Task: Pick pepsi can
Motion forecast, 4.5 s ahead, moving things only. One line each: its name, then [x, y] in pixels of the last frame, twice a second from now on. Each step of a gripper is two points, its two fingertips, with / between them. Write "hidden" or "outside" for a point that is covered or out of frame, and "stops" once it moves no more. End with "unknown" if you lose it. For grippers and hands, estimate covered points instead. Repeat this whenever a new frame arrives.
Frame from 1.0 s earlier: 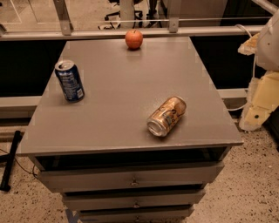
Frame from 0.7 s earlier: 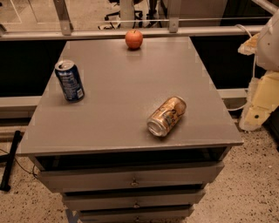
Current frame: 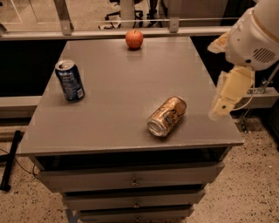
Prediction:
blue pepsi can: [70, 81] [70, 81] [70, 81] [70, 81] [70, 81] [70, 81] [70, 81] [70, 80] [70, 79] [77, 69]
robot gripper: [213, 117]/[209, 49] [171, 106]/[171, 43] [145, 101]/[150, 42] [119, 102]/[125, 46] [89, 103]/[97, 50] [68, 104]/[78, 53] [58, 103]/[71, 55] [57, 95]/[68, 60] [55, 88]/[65, 66] [63, 76]/[73, 55]

